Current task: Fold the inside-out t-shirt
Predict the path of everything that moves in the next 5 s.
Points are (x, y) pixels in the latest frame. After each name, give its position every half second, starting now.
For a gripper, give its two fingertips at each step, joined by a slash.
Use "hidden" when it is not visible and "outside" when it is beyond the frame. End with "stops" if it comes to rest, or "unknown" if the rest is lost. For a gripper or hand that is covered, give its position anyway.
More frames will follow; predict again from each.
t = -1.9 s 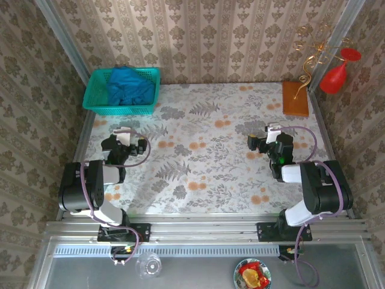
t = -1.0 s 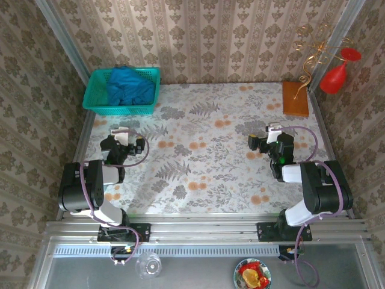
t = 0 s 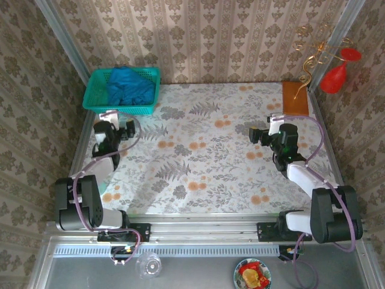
blue t-shirt: (129, 89) (129, 89) (129, 89) (129, 89) (129, 89) (129, 85) (128, 82) (150, 77) (203, 110) (219, 146) (219, 146)
robot's left gripper: (107, 123)/(128, 121) (105, 96)/(125, 94) (112, 92)/(129, 89) (112, 92)/(127, 87) (116, 96)/(122, 93) (120, 91)/(120, 90) (114, 53)/(114, 53) (147, 25)/(147, 25) (204, 88)/(212, 92) (191, 149)/(200, 151) (194, 163)/(202, 165)
robot's right gripper: (253, 128)/(274, 125) (248, 129)/(269, 125) (244, 131)/(266, 125) (243, 132)/(265, 126) (240, 133)/(262, 126) (238, 134)/(259, 127) (237, 131)/(258, 123) (242, 130)/(265, 122) (246, 130)/(270, 125) (242, 141)/(259, 142) (235, 158)/(250, 161)

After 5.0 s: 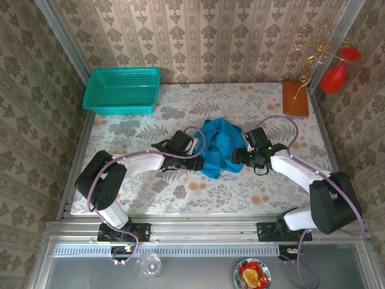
blue t-shirt: (219, 146) (213, 142) (216, 142) (220, 155) (220, 161) (220, 161) (220, 161) (213, 144) (207, 126) (213, 115) (212, 123)
robot's left gripper: (194, 163)/(202, 165) (189, 151)/(189, 151) (147, 128)/(147, 128) (147, 133)/(148, 133) (162, 151)/(169, 152) (167, 162)/(178, 165) (168, 163)/(168, 163) (158, 146)/(158, 146) (161, 93)/(161, 93) (159, 67)/(159, 67) (187, 68)/(187, 68)
robot's right gripper: (235, 159)/(250, 161) (241, 157)/(241, 157) (270, 124)/(270, 124) (272, 121)/(274, 121) (233, 143)/(243, 143) (201, 160)/(212, 158) (193, 151)/(201, 150) (207, 127)/(207, 127) (247, 74)/(247, 74) (272, 75)/(272, 75) (261, 81)/(264, 81)

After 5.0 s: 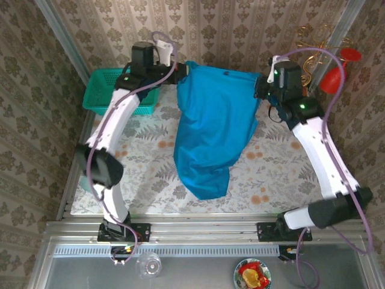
blue t-shirt: (212, 123) (208, 140) (208, 140) (208, 140) (208, 140) (208, 140) (208, 137) (208, 134) (208, 133) (208, 131) (208, 128)
robot's left gripper: (186, 68)/(187, 68) (183, 91)/(190, 92) (172, 122)/(179, 124) (168, 141)/(175, 142) (168, 145)/(175, 146) (172, 147)/(179, 148) (186, 159)/(192, 165) (193, 163)/(202, 176) (196, 161)/(204, 170) (190, 154)/(198, 160) (177, 152)/(179, 153)
robot's right gripper: (261, 81)/(264, 81) (248, 104)/(259, 106) (215, 162)/(222, 156) (212, 193)/(213, 183) (220, 201)/(221, 191) (220, 194)/(220, 194) (216, 182)/(216, 182) (213, 172)/(213, 172) (211, 171)/(211, 171) (213, 163)/(213, 163) (227, 150)/(227, 150)

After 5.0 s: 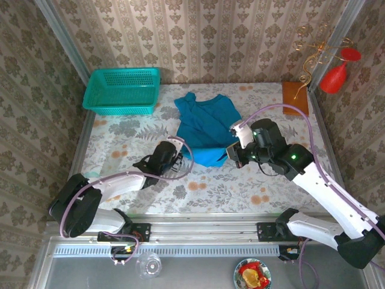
blue t-shirt: (208, 128) (208, 129) (209, 128) (209, 128) (211, 125) (214, 116) (212, 125) (208, 138) stops
robot's left gripper: (177, 152)/(179, 153) (195, 149)/(197, 151) (208, 156)/(215, 161) (206, 150)/(210, 152) (197, 139)/(197, 139) (189, 104)/(189, 104) (183, 157)/(183, 157) (189, 155)/(189, 155) (191, 155)/(191, 155) (191, 155)/(191, 155) (190, 153)/(195, 159)
robot's right gripper: (228, 150)/(228, 150) (225, 143)/(225, 143) (228, 126)/(228, 126) (234, 122)/(235, 122) (241, 119)/(241, 119) (250, 78)/(250, 78) (229, 136)/(229, 136) (230, 153)/(236, 152) (203, 162)/(208, 153) (205, 162)/(206, 159) (208, 157)/(208, 157)

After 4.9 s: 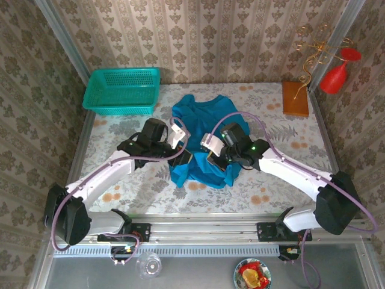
blue t-shirt: (208, 140) (208, 140) (208, 140) (208, 140) (208, 140) (210, 139) (211, 136) (213, 135) (206, 132) (202, 135) (202, 149)
robot's left gripper: (189, 154)/(192, 157) (198, 149)/(207, 160) (203, 149)/(213, 161) (192, 157)/(203, 169) (195, 152)/(200, 156) (203, 141)/(203, 141) (206, 139)/(206, 139) (207, 144)/(208, 144) (211, 153)/(211, 153) (210, 150)/(210, 151) (182, 129)/(182, 129)
robot's right gripper: (208, 158)/(208, 158) (211, 158)/(211, 158) (217, 160)/(217, 160) (213, 153)/(213, 153) (216, 150)/(216, 150) (224, 151)/(231, 148) (208, 176)/(208, 176) (201, 158)/(203, 157) (199, 139)/(210, 139) (191, 140)/(207, 136) (215, 161)/(215, 161)

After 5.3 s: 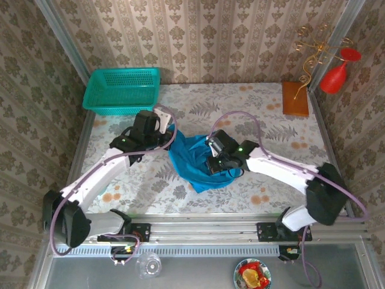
blue t-shirt: (201, 161) (202, 163) (197, 157) (196, 158) (197, 167) (197, 166) (199, 164) (197, 157) (195, 149) (203, 111) (211, 149)
robot's left gripper: (173, 134)/(174, 134) (169, 148)/(170, 148) (146, 153)/(146, 153) (139, 158)/(139, 158) (149, 158)/(150, 158) (149, 156)/(149, 156) (148, 154)/(148, 154) (124, 137)/(124, 136) (137, 136)/(138, 136) (140, 77)/(141, 77) (147, 143)/(151, 142)
robot's right gripper: (212, 165)/(212, 165) (209, 156)/(209, 156) (233, 141)/(233, 141) (254, 172)/(255, 172) (239, 158)/(248, 160) (220, 161)/(228, 163) (228, 153)/(229, 153) (269, 111)/(269, 111) (277, 132)/(277, 132) (294, 85)/(294, 85) (292, 144)/(292, 144)

